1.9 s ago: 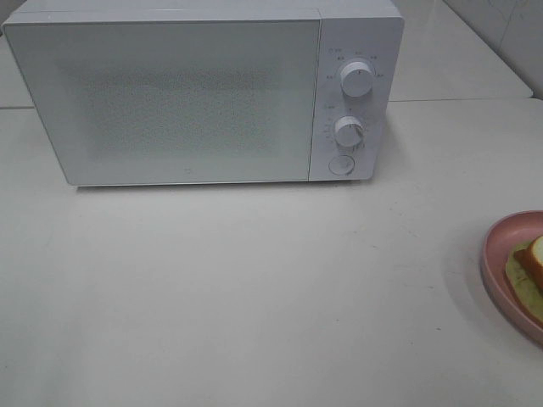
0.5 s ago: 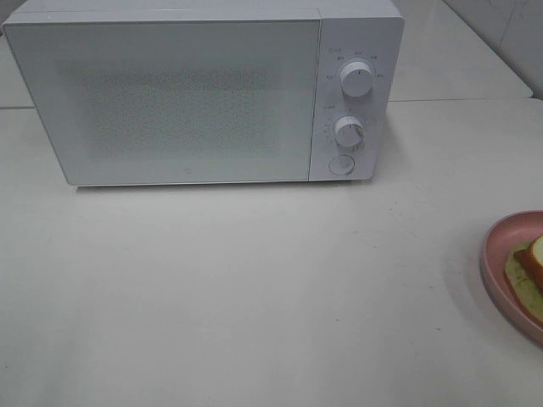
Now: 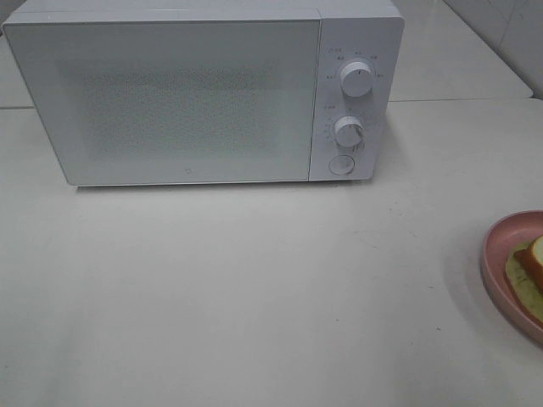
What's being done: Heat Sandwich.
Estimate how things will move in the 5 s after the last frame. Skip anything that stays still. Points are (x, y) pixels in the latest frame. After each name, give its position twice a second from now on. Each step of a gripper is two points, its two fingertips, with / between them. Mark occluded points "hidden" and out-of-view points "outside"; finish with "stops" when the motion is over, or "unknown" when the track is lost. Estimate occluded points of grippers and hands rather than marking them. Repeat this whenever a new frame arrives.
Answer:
black robot gripper: outside outside outside (455, 103)/(462, 93) (405, 129)/(412, 120) (367, 176)/(376, 173) (332, 187)/(342, 187) (332, 183)/(342, 182) (344, 165)/(350, 168) (365, 159)/(366, 170) (363, 174)/(363, 184)

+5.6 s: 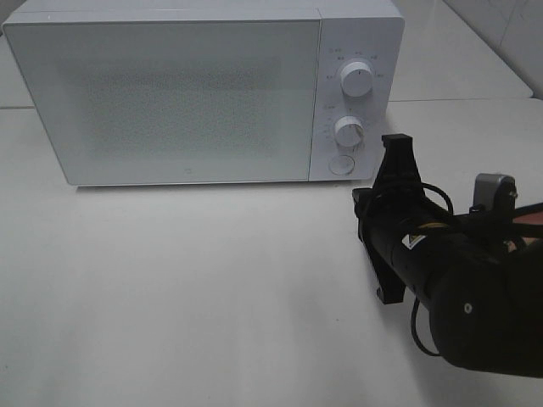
white microwave door: (174, 103) (174, 103) (174, 103) (174, 103) (174, 103) (174, 103) (171, 114) (147, 144) (119, 172) (97, 195) (97, 195)
black robot gripper: (360, 192)/(361, 202) (351, 175)/(351, 183) (343, 166)/(344, 173) (341, 164)/(342, 171) (340, 163)/(341, 170) (340, 162)/(340, 169) (339, 161)/(340, 167) (340, 159)/(341, 166) (342, 157)/(343, 165) (343, 159)/(344, 166) (340, 172)/(339, 180)

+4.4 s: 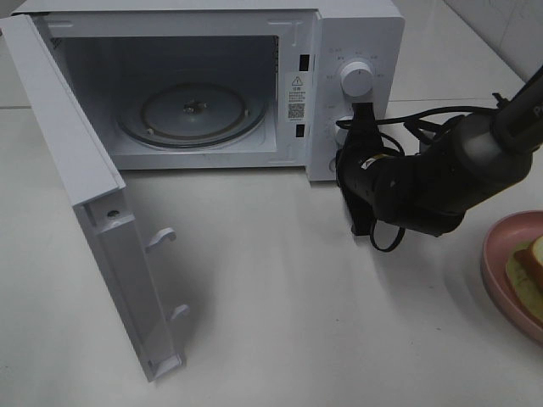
black robot gripper: (344, 156)/(344, 164) (341, 169)/(340, 178) (337, 182)/(335, 191) (361, 225)/(372, 224) (385, 274)/(408, 265) (393, 289)/(440, 275) (416, 292)/(477, 274) (440, 295)/(513, 273) (444, 307)/(521, 283) (447, 312)/(515, 289) (453, 314)/(512, 293)

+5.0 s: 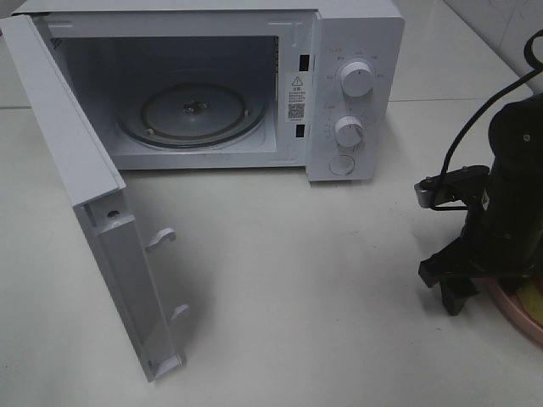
pink plate with sandwich: (536, 276) (540, 273) (541, 268) (541, 259) (541, 249) (533, 233) (526, 217) (492, 204) (435, 196) (378, 192) (353, 192)
black robot gripper: (453, 314)/(512, 293) (484, 306)/(519, 291) (511, 298)/(526, 288) (517, 292)/(529, 282) (512, 289)/(525, 276) (507, 273)/(518, 259) (503, 256)/(510, 241) (481, 253)/(486, 236) (443, 249)/(445, 232) (405, 245)/(404, 228) (388, 243)/(384, 226)

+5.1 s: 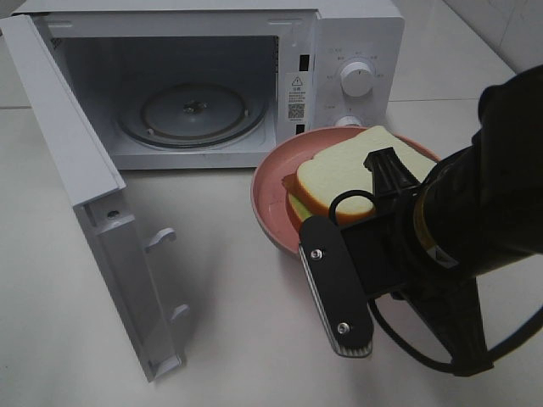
pink plate with sandwich: (350, 192) (327, 186) (314, 191) (294, 182) (264, 169) (228, 149) (199, 135) (182, 127) (170, 109) (168, 95) (170, 91)
black robot gripper: (385, 242)/(382, 226) (382, 231)/(375, 215) (380, 231)/(373, 215) (362, 222)/(355, 206) (330, 208)/(323, 192) (286, 186)/(279, 171) (249, 169)/(243, 154) (226, 159)/(221, 146) (202, 141)/(198, 128) (192, 127)/(188, 115) (189, 124)/(186, 112)

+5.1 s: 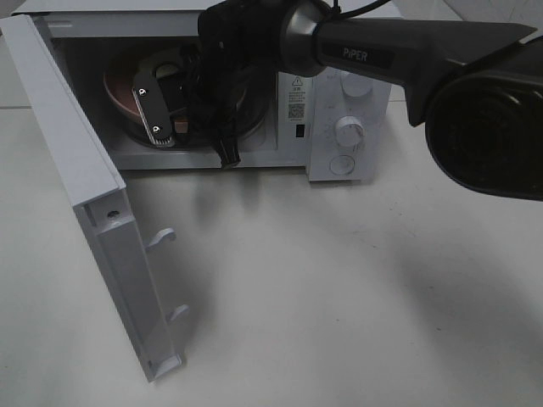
pink plate with sandwich: (171, 91) (177, 98) (179, 109) stops
black robot gripper: (188, 124)/(186, 112) (192, 131)/(190, 120) (193, 141)/(191, 107) (201, 151)/(201, 92) (216, 160)/(218, 93) (240, 168)/(244, 96) (277, 166)/(287, 97) (318, 181)/(340, 116) (390, 205)/(432, 154) (468, 215)/(518, 165) outside

